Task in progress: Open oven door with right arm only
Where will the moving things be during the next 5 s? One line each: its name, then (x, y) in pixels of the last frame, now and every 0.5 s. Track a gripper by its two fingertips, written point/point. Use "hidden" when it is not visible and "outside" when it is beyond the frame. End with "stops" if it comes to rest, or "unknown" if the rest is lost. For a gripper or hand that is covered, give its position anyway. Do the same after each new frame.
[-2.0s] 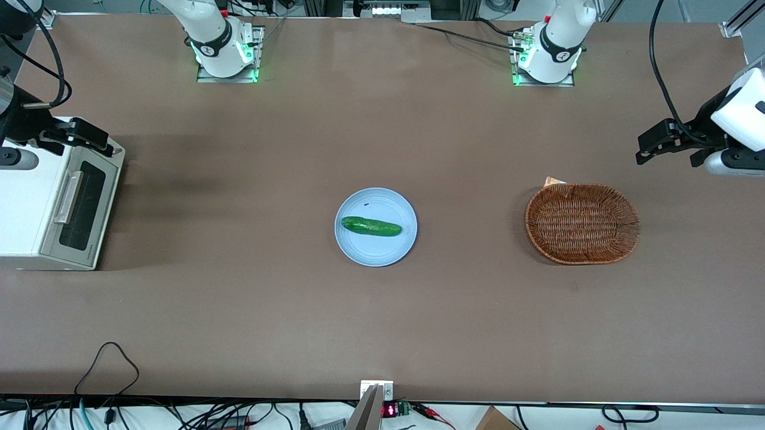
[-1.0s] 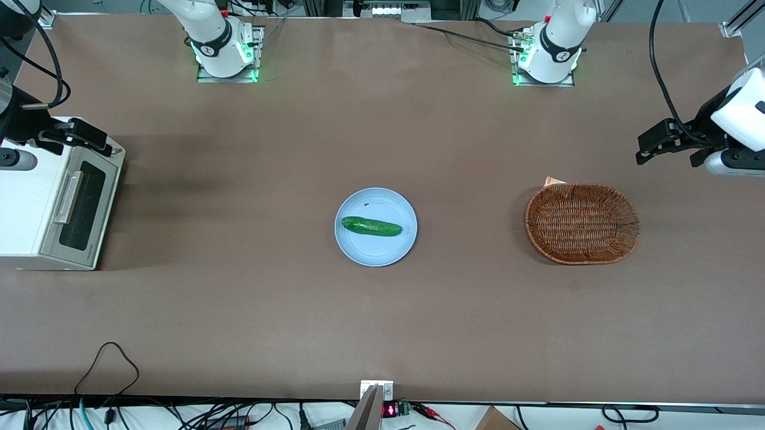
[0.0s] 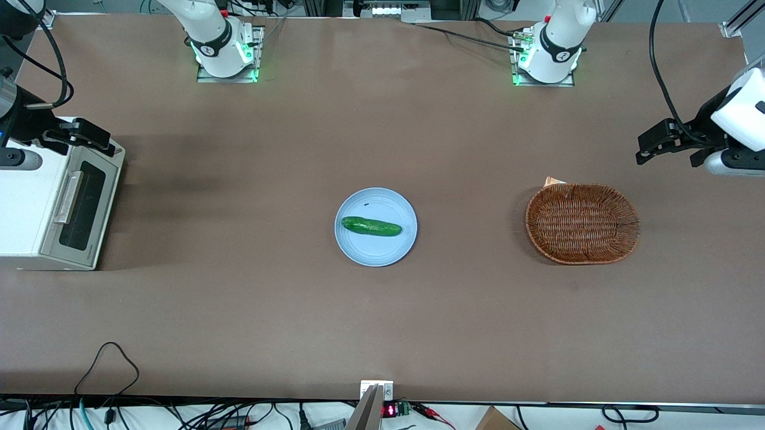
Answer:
gripper: (67, 151)/(110, 152) (97, 149)/(108, 149) (94, 148)/(94, 148) (60, 155)/(62, 155) (72, 195)/(74, 196) (69, 211)/(71, 211) (68, 207)/(70, 208) (63, 205)/(64, 205) stops

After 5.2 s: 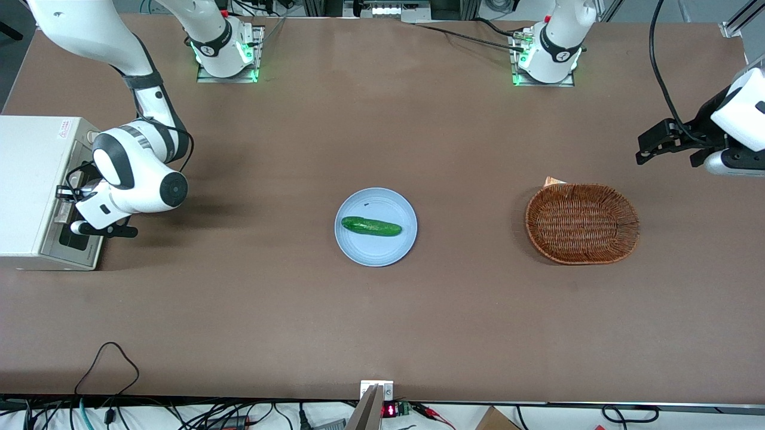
toaster oven door: (80, 207) (81, 207) (88, 207) (96, 207) (105, 207) (115, 209) (122, 212) (126, 215) (130, 217) stops
gripper: (65, 200)/(66, 200) (65, 200)/(67, 201) (73, 201)/(73, 202) (91, 204)/(92, 204) (115, 209)/(115, 209) (131, 213)/(131, 213) (142, 217)/(142, 217) (149, 220)/(150, 220) (160, 227)/(160, 226) (167, 228)/(167, 228) (166, 228)/(177, 228)

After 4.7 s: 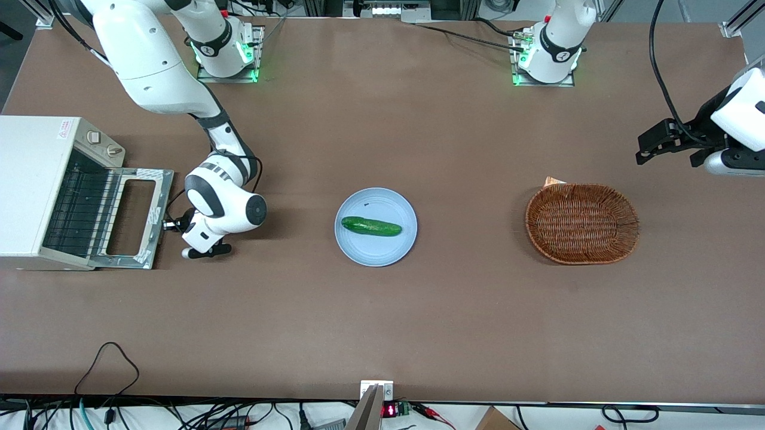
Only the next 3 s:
gripper: (167, 229)/(169, 229) (158, 221)/(184, 223) (147, 194)/(187, 204) (120, 174)/(155, 190) (94, 149)/(136, 159) (89, 141)/(134, 141) (80, 138)/(125, 138)

